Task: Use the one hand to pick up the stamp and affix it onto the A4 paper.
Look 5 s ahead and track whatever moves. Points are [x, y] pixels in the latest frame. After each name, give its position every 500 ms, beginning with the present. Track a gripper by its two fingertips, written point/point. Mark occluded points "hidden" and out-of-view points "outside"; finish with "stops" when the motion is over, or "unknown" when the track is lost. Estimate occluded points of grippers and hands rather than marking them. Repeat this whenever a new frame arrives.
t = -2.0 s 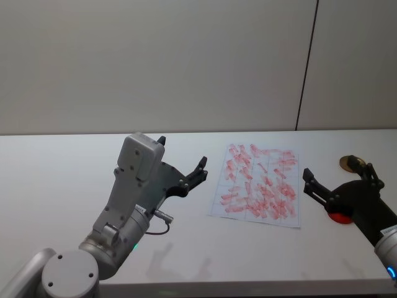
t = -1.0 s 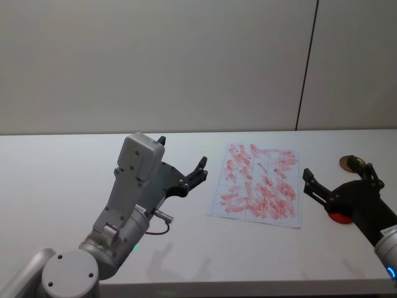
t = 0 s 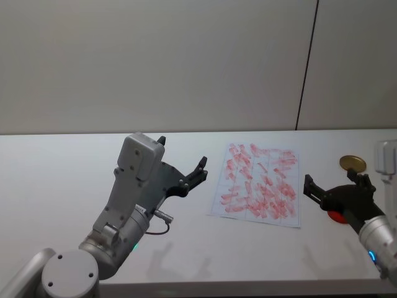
wooden stamp: hidden [342, 204] [341, 204] [342, 204] [343, 204] [345, 203] [346, 204] [342, 195] [333, 179] [324, 164] [298, 177]
robot's right gripper: [301, 186]/[340, 178] [321, 192]/[359, 188] [336, 193]/[374, 192] [338, 196]/[375, 196] [332, 200]/[368, 200] [331, 204]/[357, 203] [339, 209]/[349, 209] [342, 211]/[350, 211] [340, 193]/[348, 193] [315, 172]/[323, 171] [279, 183]/[287, 181]

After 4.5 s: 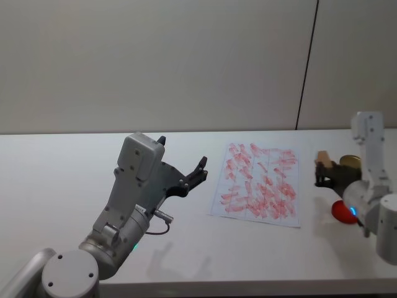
wooden stamp: [324, 164] [298, 177] [272, 190] [271, 197] [269, 204] [268, 208] [269, 210] [270, 208] [280, 184] [302, 162] [337, 171]
robot's right gripper: [315, 172]/[323, 171] [279, 183]/[287, 181] [270, 198]/[277, 196] [268, 206]/[275, 205] [266, 213]/[273, 212] [265, 217]/[272, 216] [267, 221]/[273, 220] [268, 220]/[275, 219] [271, 192]/[278, 190] [298, 160]/[306, 160] [335, 172]/[344, 172]

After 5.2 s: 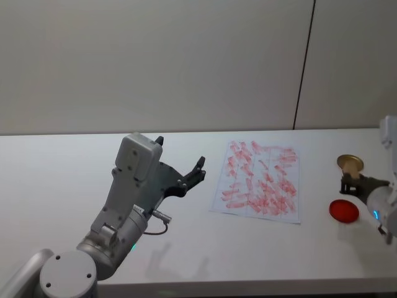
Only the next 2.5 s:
wooden stamp: [350, 175] [351, 191] [351, 207] stops
robot's right gripper: [344, 183]/[353, 183] [349, 204]/[357, 204] [340, 208]/[352, 208] [330, 201]/[358, 201] [330, 182]/[366, 181] [336, 168]/[375, 164]

